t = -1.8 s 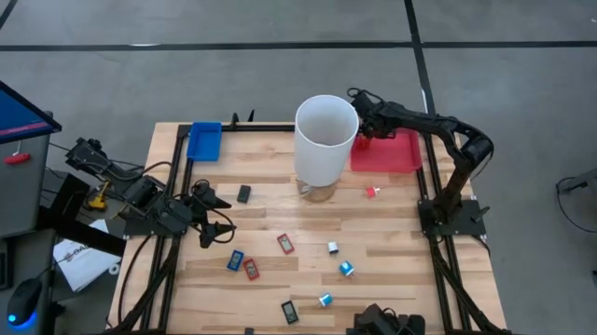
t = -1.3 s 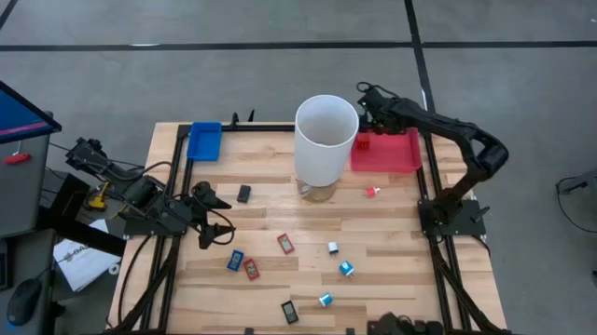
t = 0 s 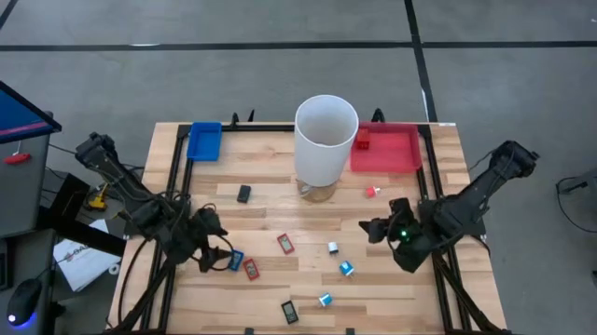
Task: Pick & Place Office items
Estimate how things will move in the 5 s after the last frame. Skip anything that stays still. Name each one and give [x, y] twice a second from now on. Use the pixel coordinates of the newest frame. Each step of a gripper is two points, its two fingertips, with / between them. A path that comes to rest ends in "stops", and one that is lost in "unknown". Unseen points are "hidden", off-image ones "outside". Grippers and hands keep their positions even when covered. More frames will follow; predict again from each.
blue and white small cylinder: [346, 269] [346, 269] [346, 269] [346, 269] hidden hidden hidden hidden hidden [377, 137] [377, 137]
robot's left gripper: [228, 235]/[232, 254] [244, 244]/[243, 266] [240, 242]/[236, 264] [238, 239]/[235, 262] [239, 238]/[235, 261] [239, 237]/[236, 260] [240, 231]/[239, 254] [241, 229]/[240, 251] [241, 228]/[241, 250] [239, 225]/[240, 247] [239, 223]/[240, 245]
robot's right gripper: [359, 222]/[371, 220] [341, 254]/[352, 247] [343, 270]/[357, 260] [339, 277]/[353, 266] [341, 274]/[353, 264] [354, 256]/[361, 252] [386, 194]/[394, 195] [391, 149]/[397, 153] [378, 133]/[383, 139] [376, 126]/[389, 136] [378, 144]/[394, 148]

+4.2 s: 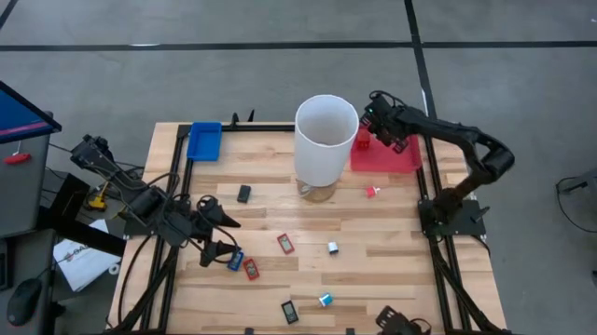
robot's right gripper: [374, 132]/[380, 137] [376, 124]/[391, 133] [378, 163]/[394, 163] [371, 189]/[386, 189] [371, 187]/[383, 196] [360, 192]/[370, 203] [364, 183]/[373, 195] [369, 187]/[378, 198] [369, 192]/[376, 201] [371, 197]/[376, 202] [395, 161]/[399, 167]

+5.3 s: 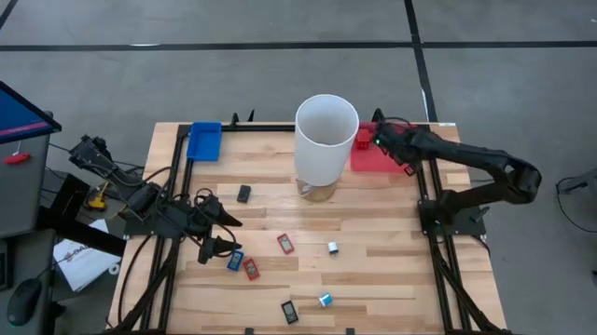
robot's left gripper: [242, 225]/[242, 246] [242, 226]/[242, 245] [242, 226]/[242, 245] [242, 227]/[242, 247] [241, 231]/[239, 251] [242, 232]/[240, 252] [241, 236]/[238, 256] stops
robot's right gripper: [391, 146]/[395, 151] [389, 139]/[393, 143] [387, 128]/[396, 138] [367, 148]/[376, 151] [354, 239]/[355, 232] [337, 287]/[332, 272] [335, 313]/[327, 297] [330, 310]/[322, 295] [320, 296]/[318, 289] [330, 259]/[333, 253] [387, 178]/[393, 179]

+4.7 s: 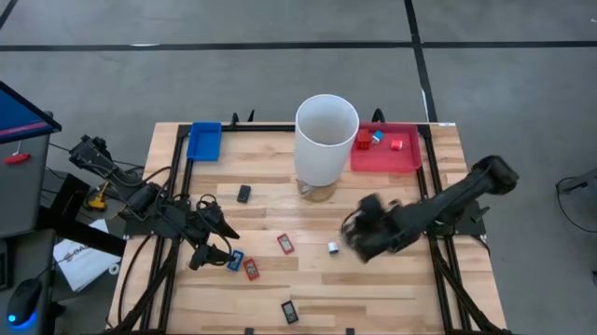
robot's right gripper: [355, 217]/[361, 214] [389, 163]/[395, 165] [387, 136]/[392, 138] [384, 137]/[389, 140] [383, 124]/[395, 130] [371, 149]/[381, 151] [348, 226]/[355, 224] [332, 236]/[346, 233] [328, 249]/[342, 247] [332, 247]/[340, 246] [367, 231]/[375, 232]

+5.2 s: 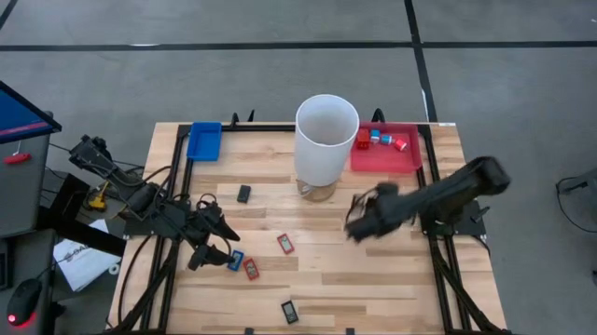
robot's left gripper: [240, 240]/[235, 260] [242, 236]/[239, 255] [245, 232]/[242, 250] [245, 231]/[243, 249] [245, 230]/[244, 247] [246, 227]/[244, 246] [243, 236]/[240, 256] [238, 241]/[237, 261] [253, 228]/[260, 246] [238, 193]/[254, 200] [235, 192]/[252, 200]
robot's right gripper: [375, 205]/[383, 206] [398, 160]/[404, 163] [393, 145]/[399, 147] [396, 136]/[402, 140] [397, 130]/[406, 137] [362, 131]/[372, 132] [350, 211]/[356, 210] [351, 256]/[357, 255] [356, 267]/[363, 266] [358, 260]/[364, 259] [357, 257]/[363, 255]

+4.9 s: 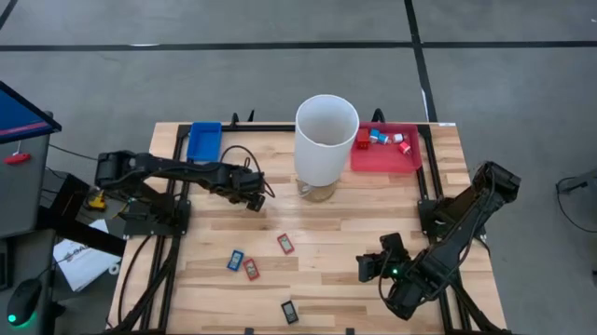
robot's left gripper: [235, 194]/[252, 202] [238, 189]/[252, 194] [237, 194]/[251, 199] [240, 195]/[250, 198] [240, 194]/[249, 198] [238, 197]/[249, 201] [239, 199]/[246, 201] [241, 178]/[248, 179] [227, 145]/[233, 142] [219, 132]/[224, 126] [212, 139]/[215, 131]
robot's right gripper: [357, 257]/[363, 256] [355, 254]/[362, 253] [355, 254]/[361, 253] [355, 253]/[361, 252] [354, 252]/[360, 251] [354, 252]/[360, 251] [354, 252]/[360, 250] [355, 250]/[362, 249] [355, 247]/[361, 246] stops

